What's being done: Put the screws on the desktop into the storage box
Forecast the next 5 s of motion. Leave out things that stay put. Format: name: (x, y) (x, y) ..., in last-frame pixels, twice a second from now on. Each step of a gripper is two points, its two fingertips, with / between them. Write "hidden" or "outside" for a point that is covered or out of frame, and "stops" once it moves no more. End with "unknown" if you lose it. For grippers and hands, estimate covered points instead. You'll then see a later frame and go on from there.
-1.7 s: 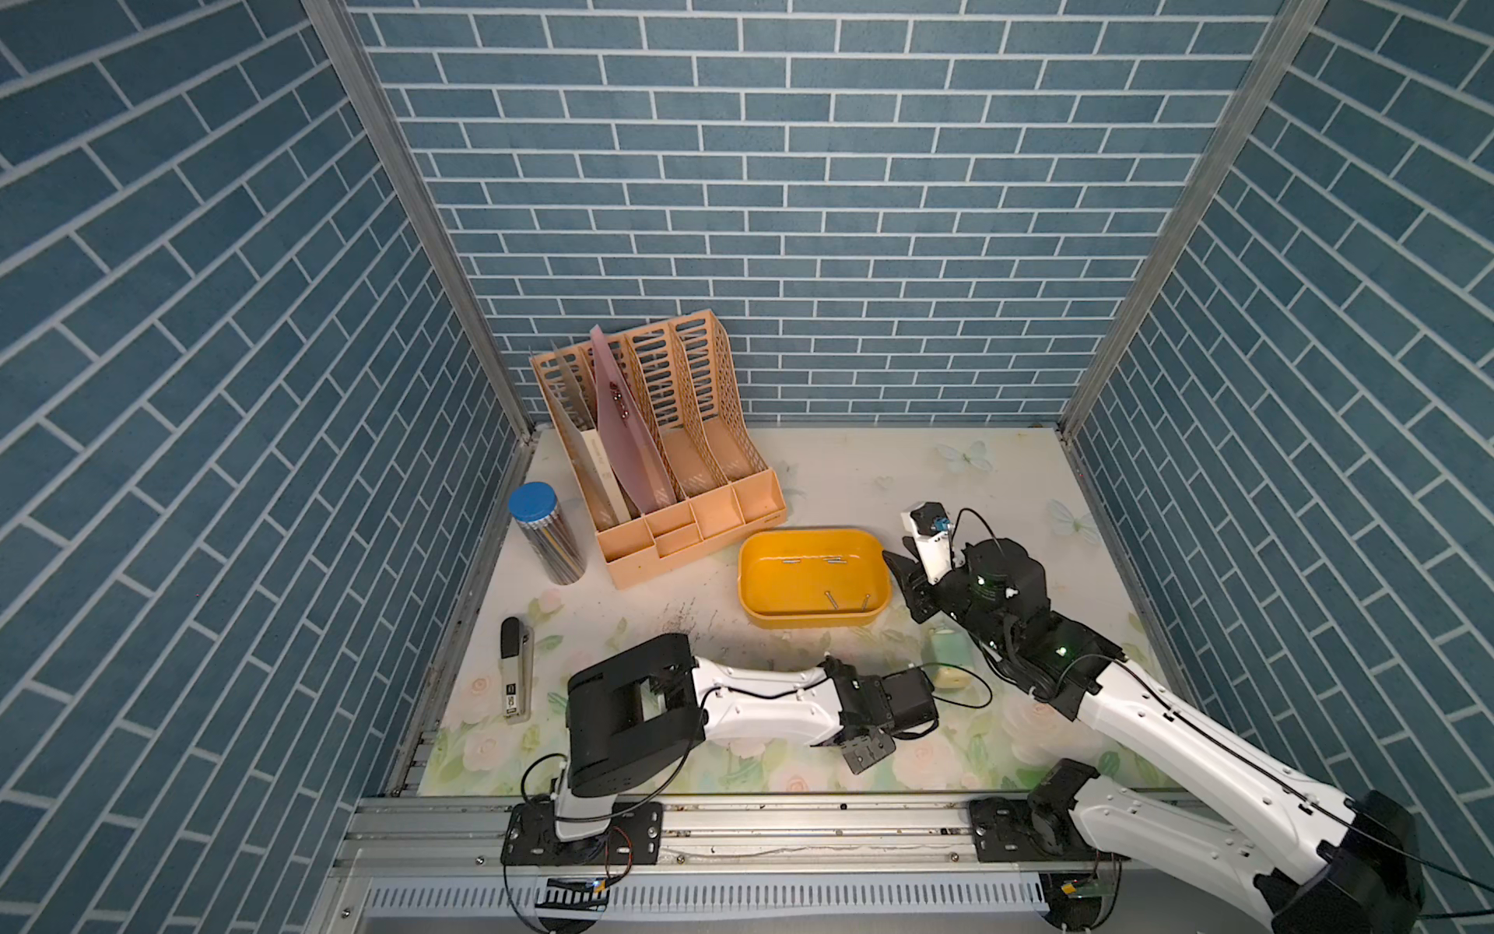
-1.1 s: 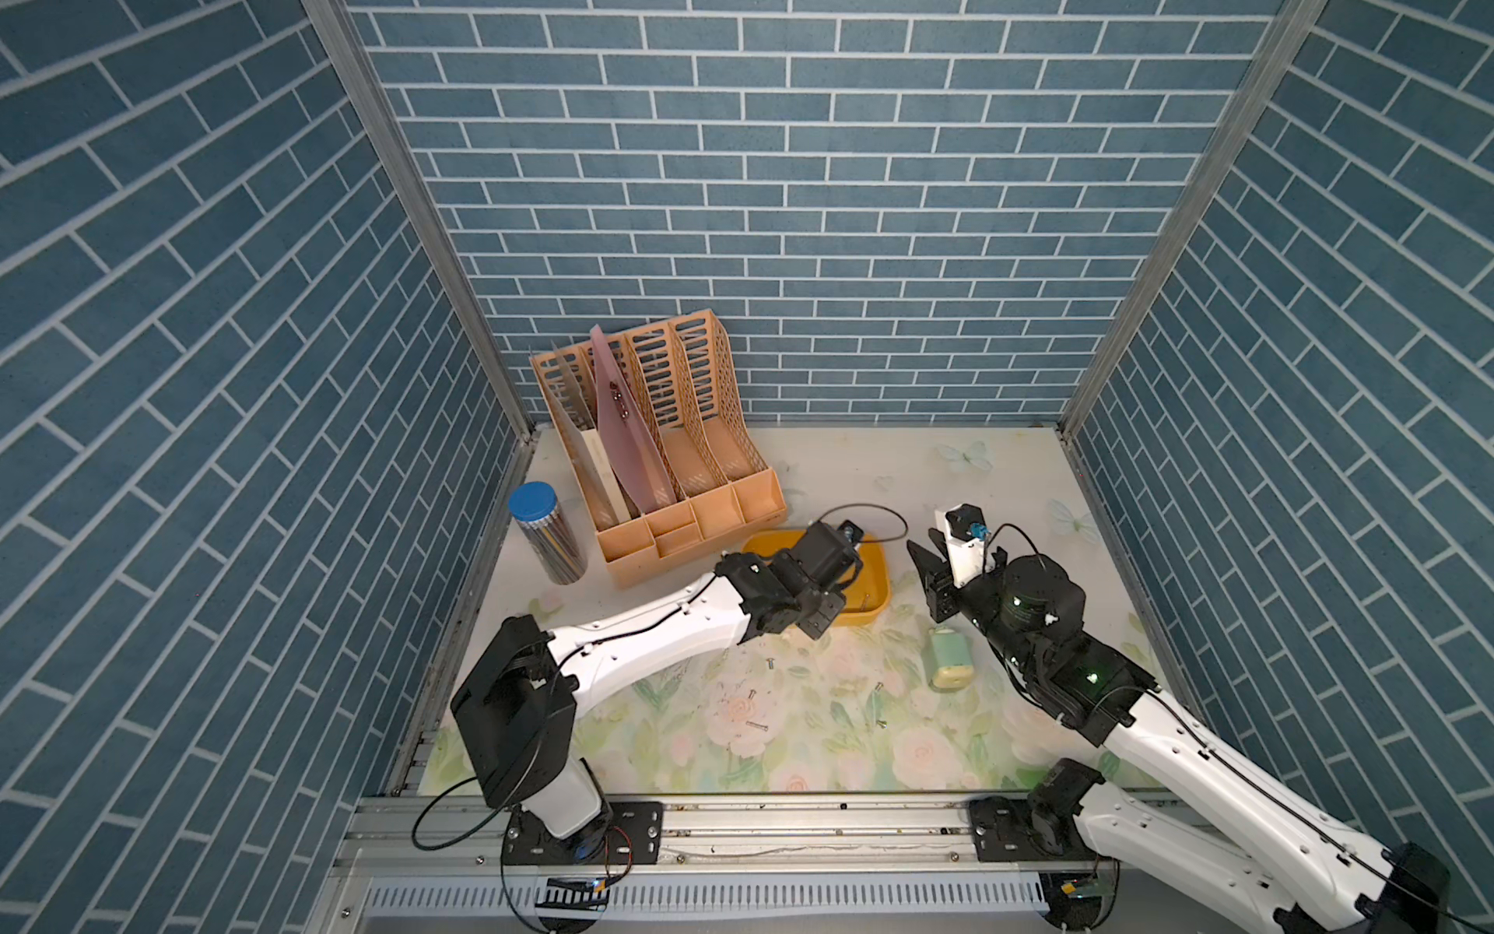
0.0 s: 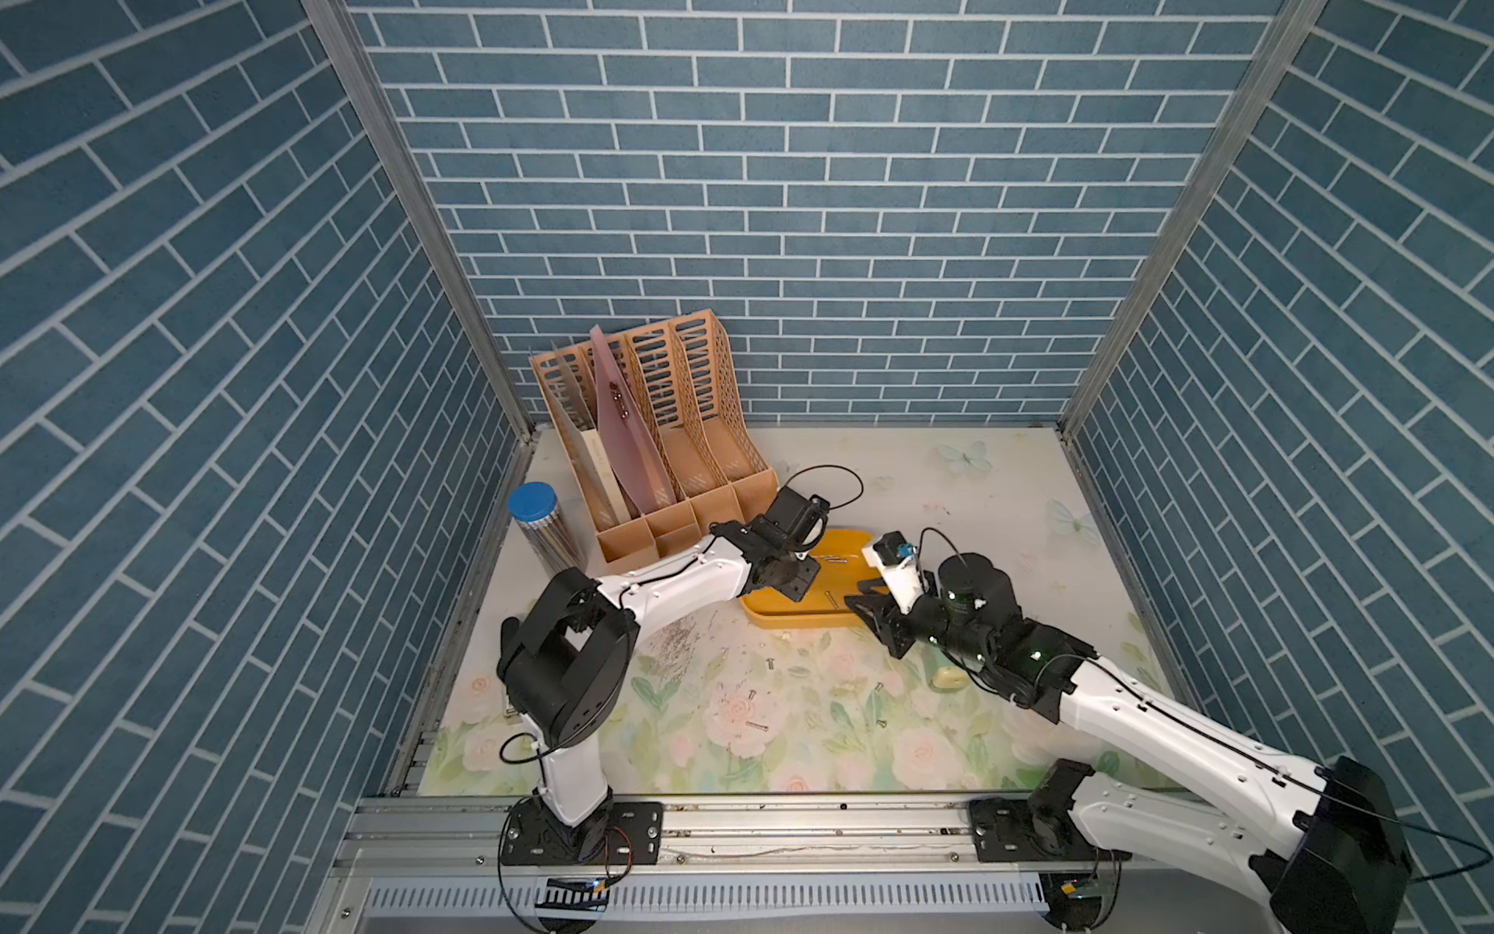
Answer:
small silver screw: (770, 663) (770, 663) hidden hidden hidden hidden hidden hidden hidden hidden (838, 560)
robot's left gripper: (789, 564)/(804, 573) (722, 552)/(757, 563) (692, 578)/(729, 585) (688, 577)/(725, 583) (693, 581)/(730, 588) (694, 581)/(731, 589) (694, 583)/(731, 590) (695, 582)/(732, 589) (722, 625)/(761, 635) (718, 657)/(760, 666) (731, 656)/(765, 664)
robot's right gripper: (845, 601)/(857, 589) (800, 690)/(816, 670) (761, 668)/(779, 648) (755, 669)/(770, 651) (759, 672)/(773, 656) (763, 664)/(770, 655) (765, 658)/(769, 654) (793, 607)/(795, 605) (813, 601)/(820, 595) (823, 607)/(833, 596) (830, 611)/(839, 599)

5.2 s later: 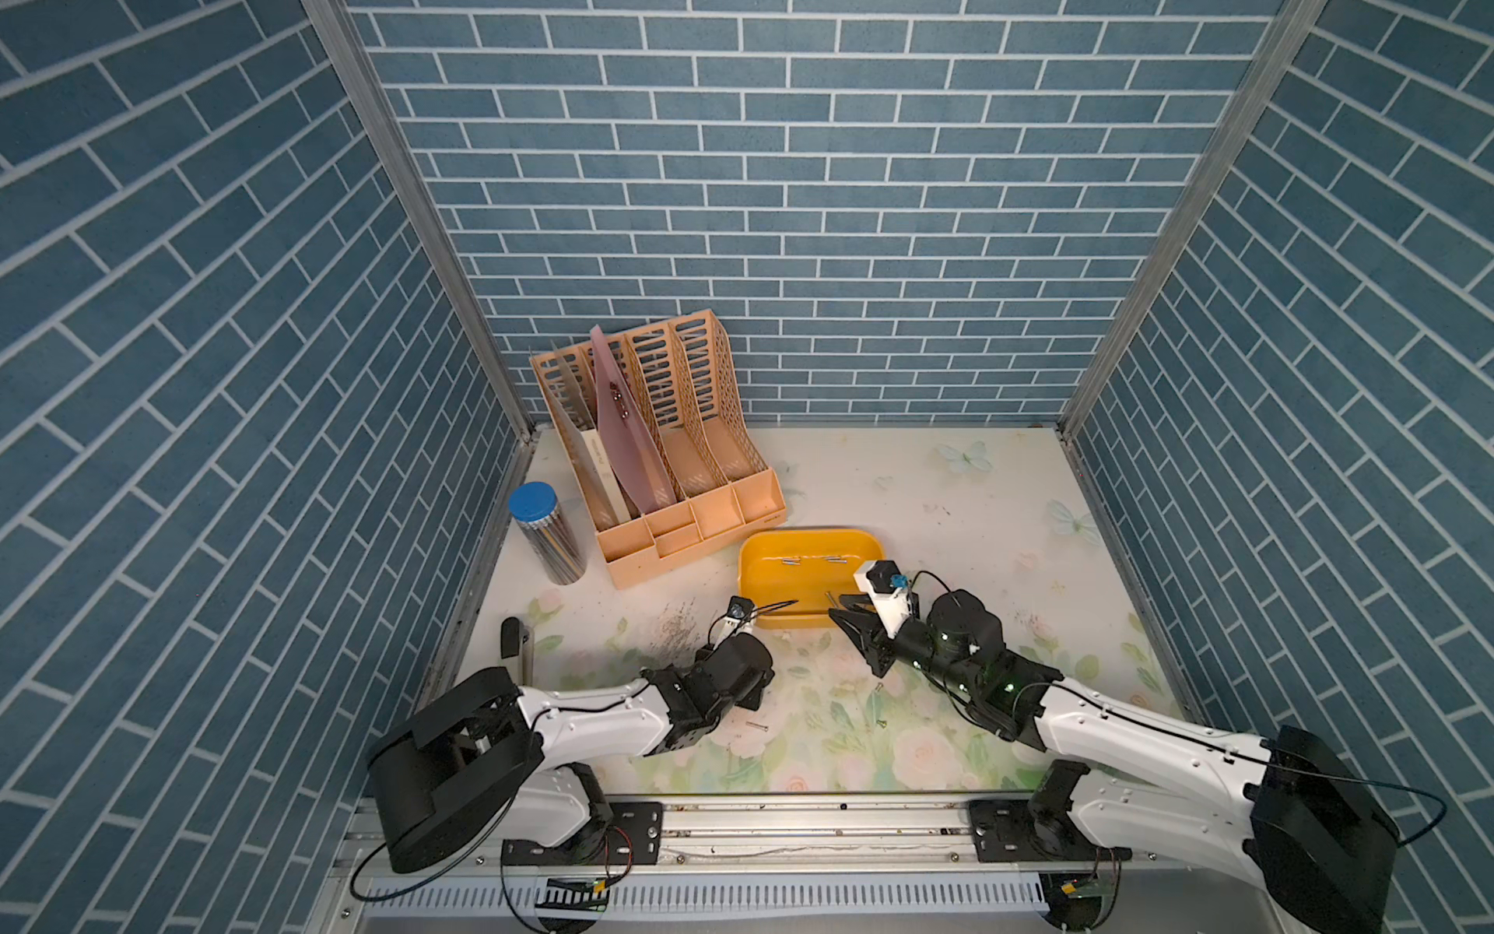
robot's left gripper: (735, 655)/(763, 662) (744, 657)/(763, 664) (747, 663)/(757, 666) (744, 665)/(756, 668) (754, 662)/(756, 662) (751, 661)/(753, 661) (766, 562)/(767, 563) (793, 567)/(795, 567) (779, 559)/(809, 571) (720, 533)/(756, 539) (704, 542)/(740, 547)
robot's right gripper: (830, 612)/(840, 600) (832, 612)/(842, 601) (836, 611)/(846, 600) (837, 610)/(847, 599) (839, 611)/(849, 600) (839, 611)/(849, 600) (842, 621)/(851, 610) (806, 697)/(815, 681) (777, 722)/(787, 700) (752, 730)/(762, 706) (751, 737)/(758, 716)

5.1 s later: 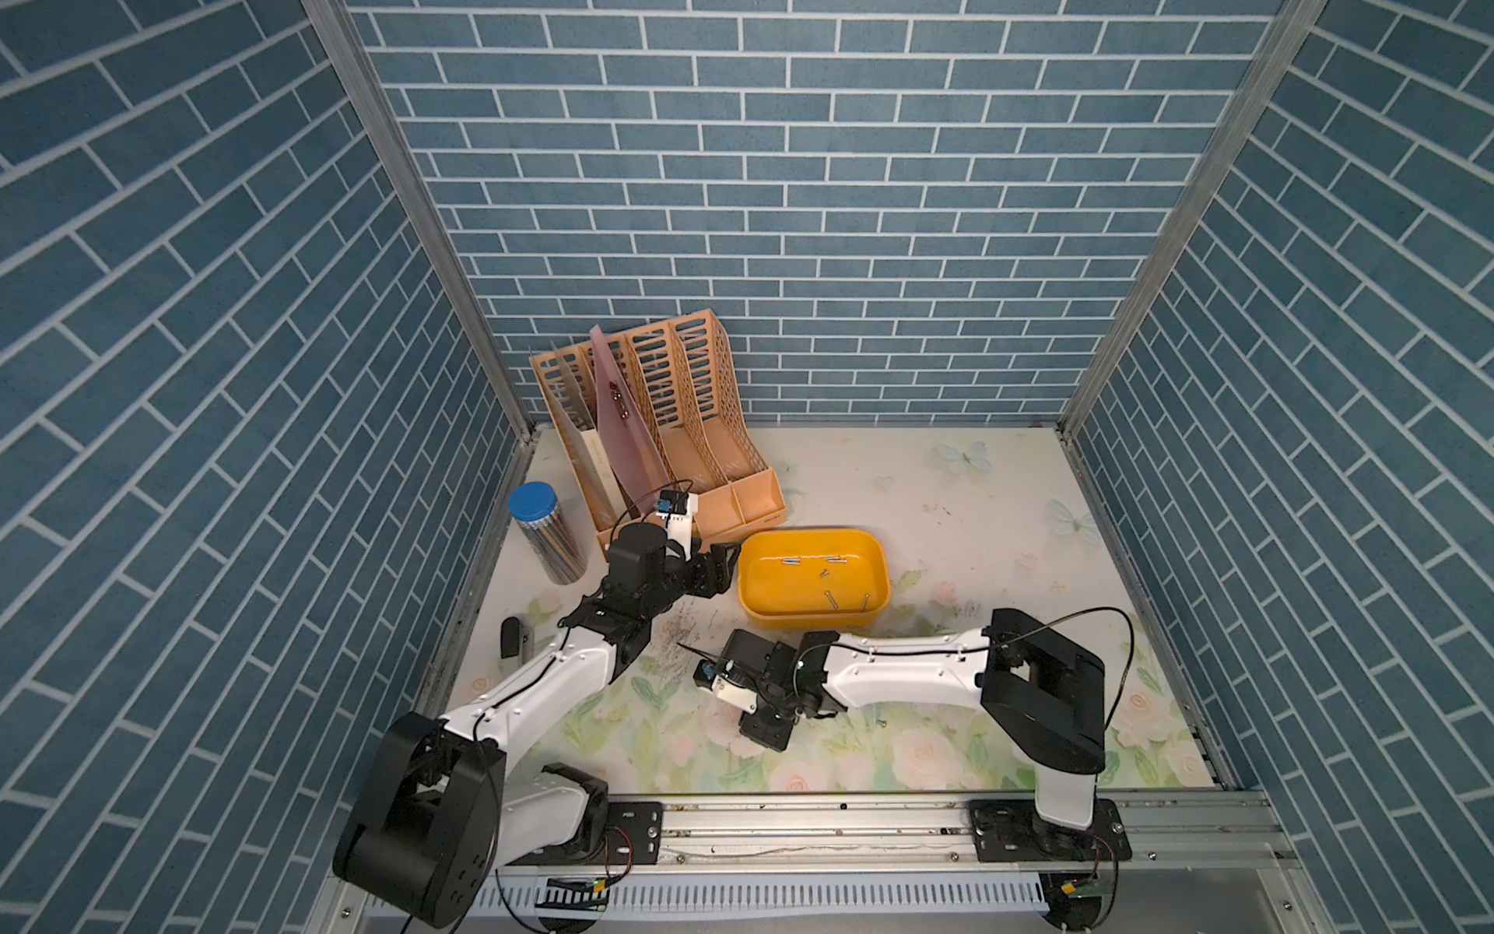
robot's left gripper: (703, 541)/(739, 546) (698, 539)/(736, 544) (686, 551)/(726, 555) (717, 623)/(756, 631) (728, 670)/(766, 679) (734, 682)/(762, 691) (749, 686)/(765, 692) (745, 695)/(765, 704) (739, 707)/(760, 716) (723, 708)/(752, 719) (726, 718)/(746, 726)
robot's right gripper: (751, 733)/(757, 716) (755, 724)/(755, 724) (780, 644)/(780, 644) (803, 579)/(803, 579) (797, 579)/(803, 574) (803, 566)/(809, 560) stops

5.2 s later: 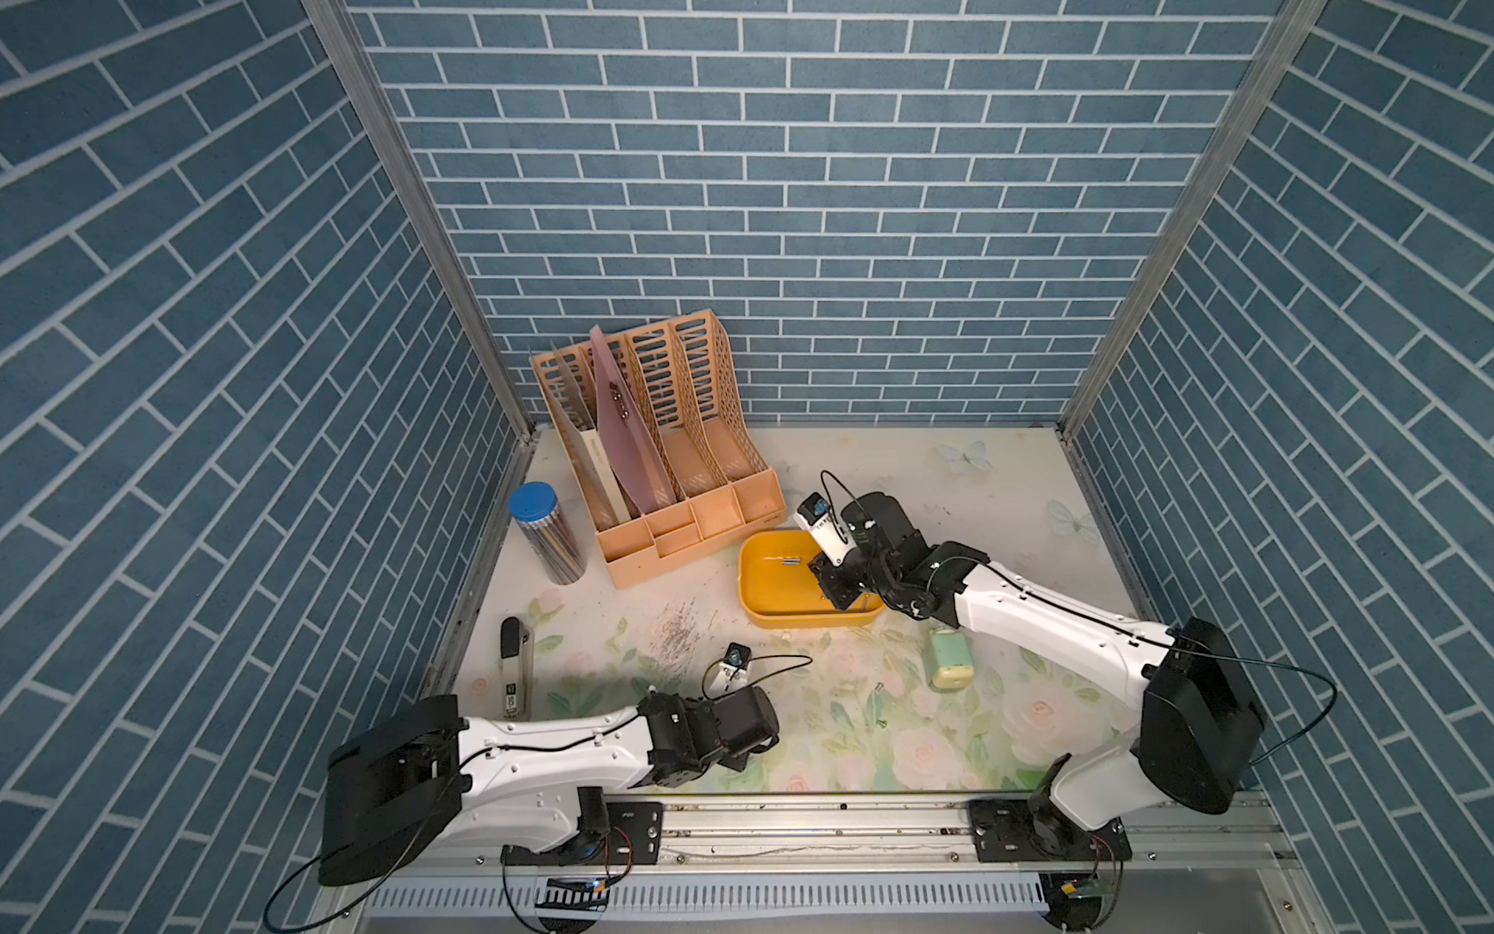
robot's left gripper: (724, 718)/(743, 726) (727, 722)/(740, 727) (734, 723)/(738, 725) (739, 713)/(743, 715) (771, 621)/(776, 622) (788, 575)/(791, 577) (778, 568)/(809, 580) (751, 559)/(803, 580) (735, 570)/(788, 592) stops
robot's right gripper: (810, 566)/(815, 561) (810, 566)/(815, 560) (810, 565)/(816, 559) (810, 565)/(815, 559) (825, 561)/(831, 556) (840, 558)/(846, 553) (864, 614)/(872, 608) (867, 700)/(879, 691) (874, 714)/(890, 703) (873, 727)/(889, 716) (875, 728)/(884, 722)

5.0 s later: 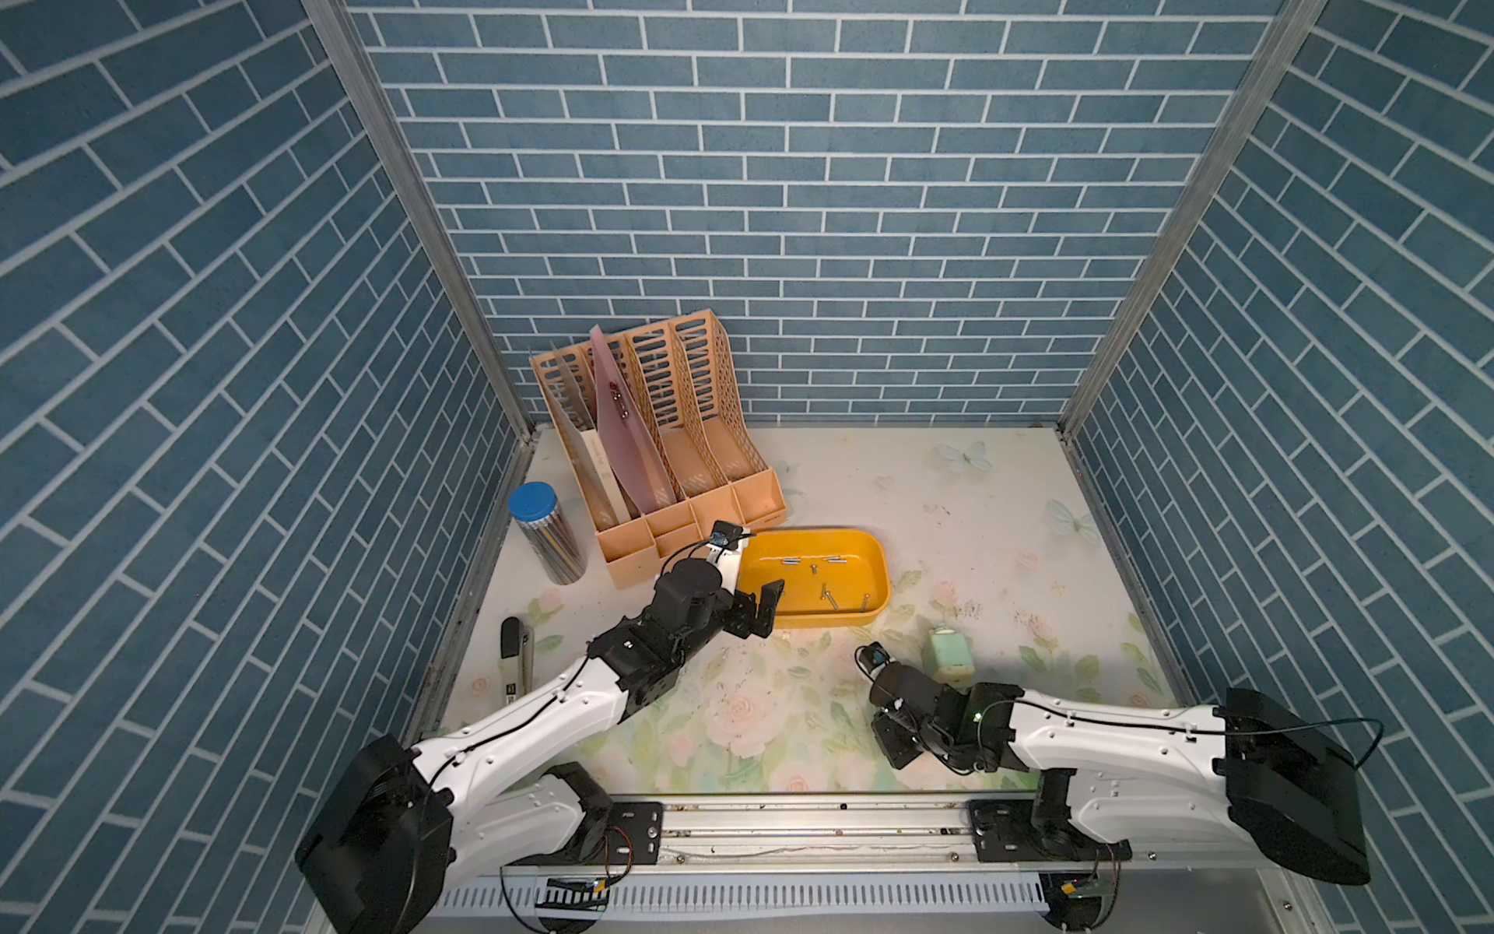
robot's left gripper: (728, 563)/(782, 584) (729, 565)/(783, 586) (745, 599)/(792, 624) (787, 639)/(827, 675) (842, 650)/(881, 689) (867, 668)/(894, 696) (871, 677)/(890, 698) (878, 680)/(890, 693) (882, 685)/(886, 689) (869, 668)/(872, 671) (824, 563)/(828, 565)
robot's right gripper: (875, 728)/(884, 722) (869, 714)/(873, 711) (837, 588)/(841, 586) (817, 588)/(828, 581) (843, 575)/(856, 568) (897, 569)/(911, 564) stops

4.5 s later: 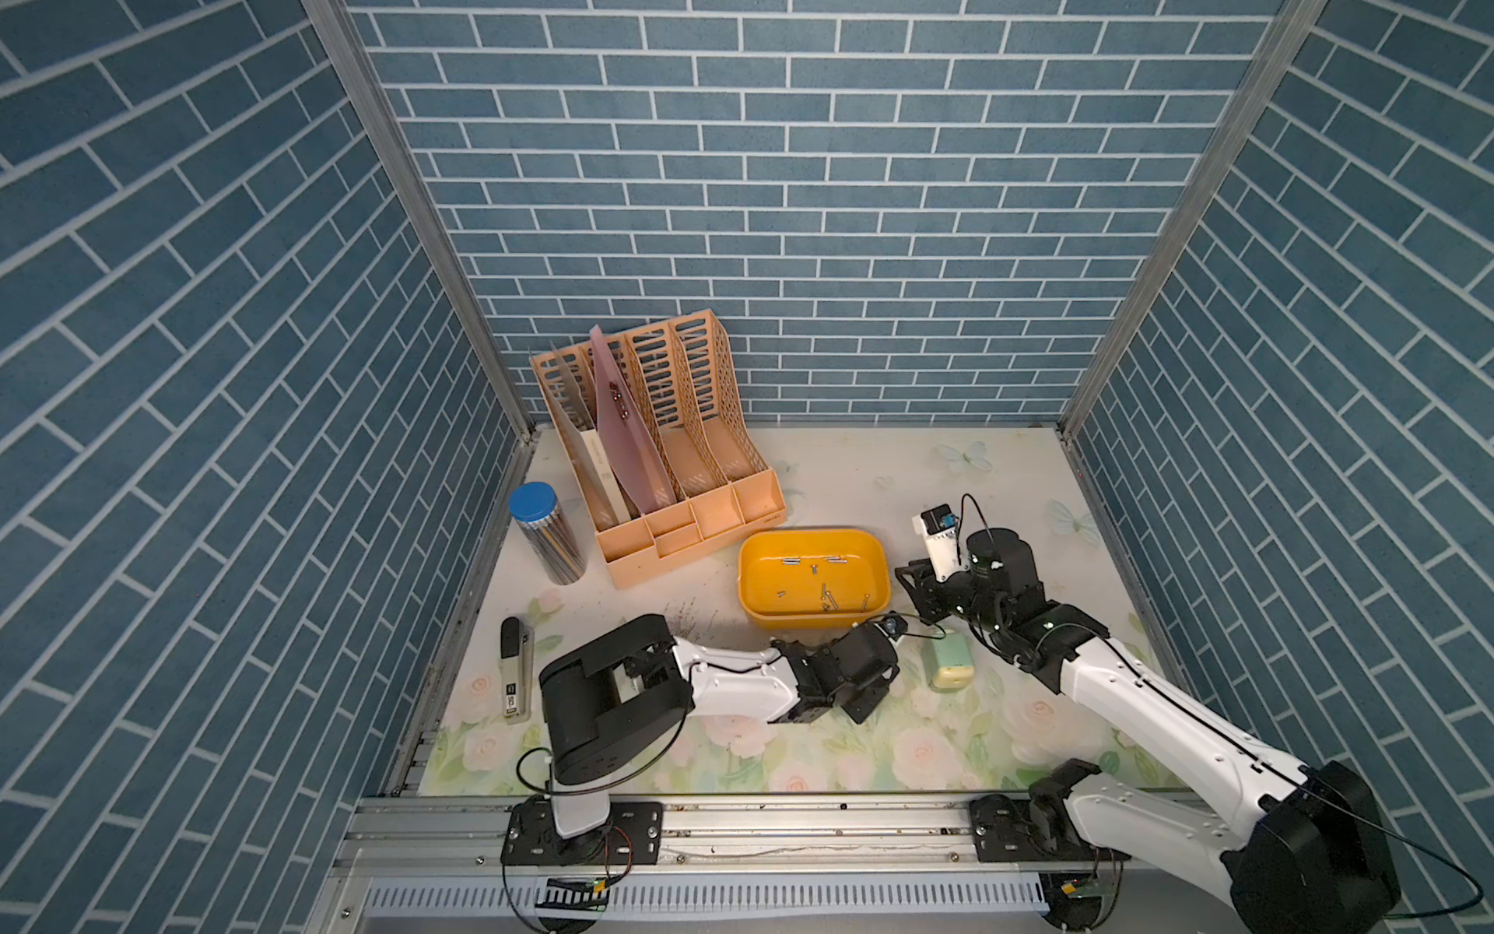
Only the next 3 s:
robot's left gripper: (870, 672)/(873, 676) (830, 568)/(834, 571) (806, 564)/(816, 569) (745, 550)/(793, 571) (582, 543)/(642, 539) stops
robot's right gripper: (897, 571)/(910, 566) (898, 571)/(911, 566) (898, 570)/(911, 564) (883, 571)/(919, 554) (933, 557)/(990, 539) (962, 556)/(1021, 546) (981, 553)/(1040, 551)

